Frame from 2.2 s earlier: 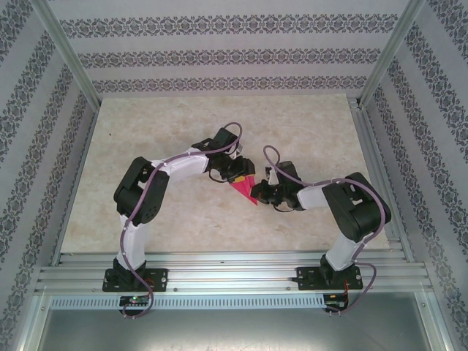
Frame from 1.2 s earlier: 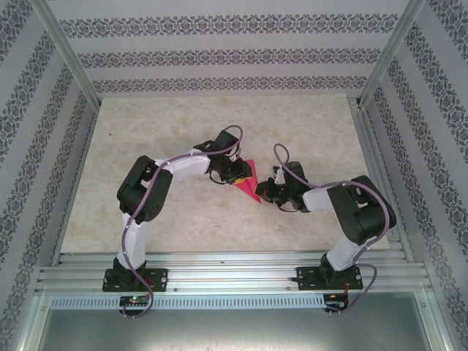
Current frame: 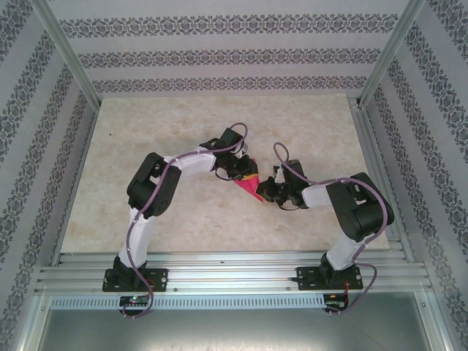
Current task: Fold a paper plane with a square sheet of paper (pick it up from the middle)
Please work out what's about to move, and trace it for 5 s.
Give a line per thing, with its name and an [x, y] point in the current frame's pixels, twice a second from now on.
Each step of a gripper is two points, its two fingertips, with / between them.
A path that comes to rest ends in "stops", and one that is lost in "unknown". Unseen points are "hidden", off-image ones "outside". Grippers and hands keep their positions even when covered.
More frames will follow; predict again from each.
pink folded paper: [249, 178] [249, 178] [249, 178] [249, 178] [249, 177] [250, 176] [254, 173] stops
robot's right gripper: [255, 192]/[255, 192] [254, 191]/[256, 192] [260, 190]/[264, 190] [254, 193]/[258, 193] [256, 193]/[257, 193] [258, 191]/[258, 191] [259, 188]/[259, 188] [259, 187]/[259, 187] [259, 187]/[259, 187] [266, 181]/[267, 182] [259, 188]/[259, 188]

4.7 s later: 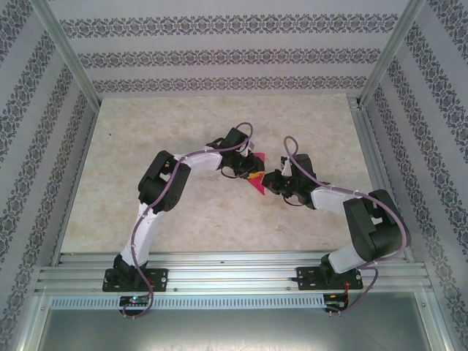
pink folded paper: [256, 171] [256, 171] [256, 171] [257, 169] [258, 163] [256, 159] stops
robot's left gripper: [258, 175]/[264, 172] [259, 175]/[264, 172] [260, 172]/[267, 168] [259, 171]/[266, 167] [261, 160]/[267, 156] [258, 155]/[264, 151] [258, 155]/[264, 151] [258, 155]/[264, 151] [259, 153]/[266, 147] [260, 147]/[267, 141] [259, 138]/[266, 130]
robot's right gripper: [261, 182]/[261, 182] [259, 190]/[259, 190] [260, 189]/[260, 189] [259, 189]/[259, 189] [259, 189]/[259, 189] [263, 182]/[263, 182] [255, 166]/[255, 166] [255, 170]/[255, 170] stops

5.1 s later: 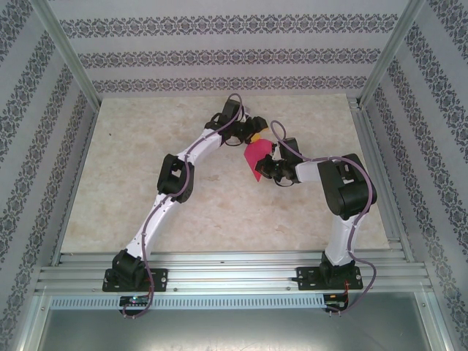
pink folded paper: [257, 156] [255, 169] [254, 174] [253, 178] [252, 179] [252, 177] [252, 176] [252, 174] stops
robot's left gripper: [258, 136]/[266, 128] [243, 122]/[253, 114] [227, 138]/[238, 131] [208, 160]/[220, 153] [208, 161]/[221, 154] [211, 161]/[223, 154] [212, 162]/[224, 155] [216, 179]/[228, 170] [234, 197]/[243, 187] [247, 200]/[253, 192] [252, 197]/[254, 193]
robot's right gripper: [255, 170]/[255, 170] [254, 181]/[254, 181] [257, 180]/[262, 181] [254, 185]/[261, 185] [254, 188]/[257, 189] [254, 182]/[259, 183] [251, 182]/[251, 182] [252, 178]/[252, 178] stops

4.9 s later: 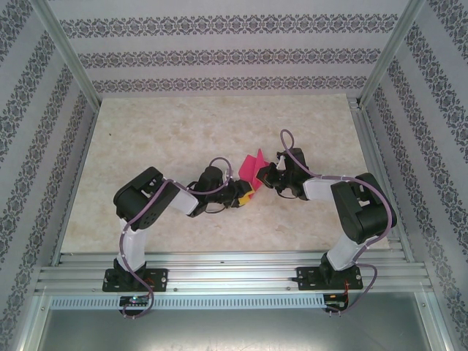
pink folded paper: [252, 172] [252, 172] [251, 167] [247, 156] [251, 165] [261, 186] [262, 193] [263, 201] [264, 205] [263, 204] [261, 200]
robot's left gripper: [251, 197]/[254, 191] [252, 196]/[253, 194] [251, 189]/[251, 189] [236, 179]/[237, 179] [234, 194]/[234, 194] [240, 210]/[240, 210] [242, 221]/[245, 227] [245, 218]/[252, 227] [257, 216]/[258, 217] [255, 215]/[256, 215] [251, 207]/[252, 207]
robot's right gripper: [256, 176]/[256, 176] [256, 176]/[257, 176] [266, 171]/[269, 174] [283, 169]/[287, 172] [292, 171]/[297, 174] [297, 173]/[301, 176] [296, 174]/[301, 177] [293, 182]/[299, 185] [279, 203]/[285, 206] [277, 202]/[283, 206] [272, 206]/[278, 210]

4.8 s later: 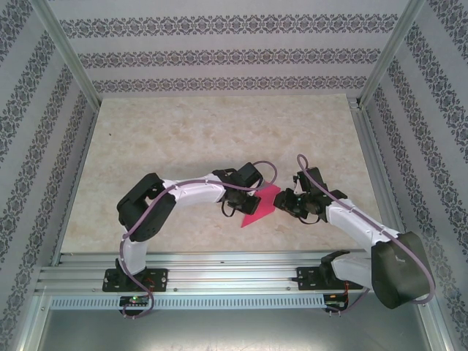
pink folded paper: [263, 203] [258, 197] [258, 196] [259, 196] [258, 196] [256, 195] [255, 193] [255, 191] stops
robot's left gripper: [251, 210]/[252, 210] [247, 206]/[248, 206] [248, 206]/[249, 207] [249, 206]/[249, 206] [249, 206]/[249, 206] [246, 204]/[249, 205] [244, 207]/[251, 213] [249, 206]/[255, 212] [241, 208]/[247, 214] [240, 207]/[250, 222] [246, 208]/[251, 216]
robot's right gripper: [274, 204]/[280, 208] [267, 203]/[274, 208] [265, 203]/[271, 209] [261, 199]/[268, 205] [262, 202]/[268, 206] [262, 199]/[262, 199] [262, 198]/[262, 198] [261, 200]/[261, 200] [261, 198]/[261, 198] stops

